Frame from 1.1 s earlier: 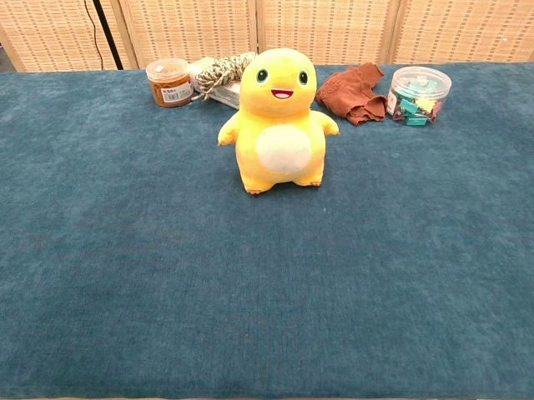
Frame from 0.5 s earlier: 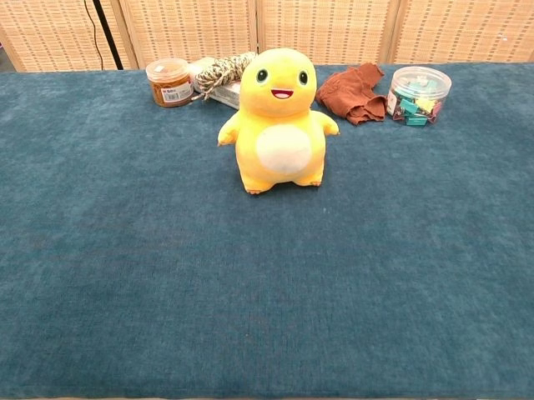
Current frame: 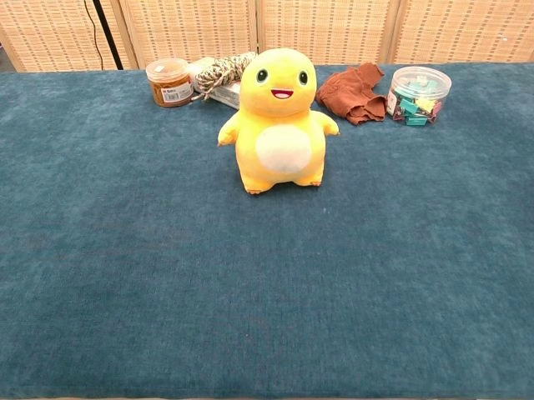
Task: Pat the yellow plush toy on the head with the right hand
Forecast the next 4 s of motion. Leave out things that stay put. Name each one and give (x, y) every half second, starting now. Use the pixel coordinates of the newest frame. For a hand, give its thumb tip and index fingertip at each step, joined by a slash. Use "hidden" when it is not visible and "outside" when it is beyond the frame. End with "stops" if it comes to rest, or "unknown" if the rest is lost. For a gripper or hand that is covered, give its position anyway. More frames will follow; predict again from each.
five-fingered robot hand: outside (440, 24)/(434, 0) (362, 36)/(346, 0) (280, 64)/(258, 0) (250, 88)/(230, 10) (250, 108)/(231, 34) (259, 131)/(241, 63) (260, 133)/(242, 63) (258, 95)/(238, 23)

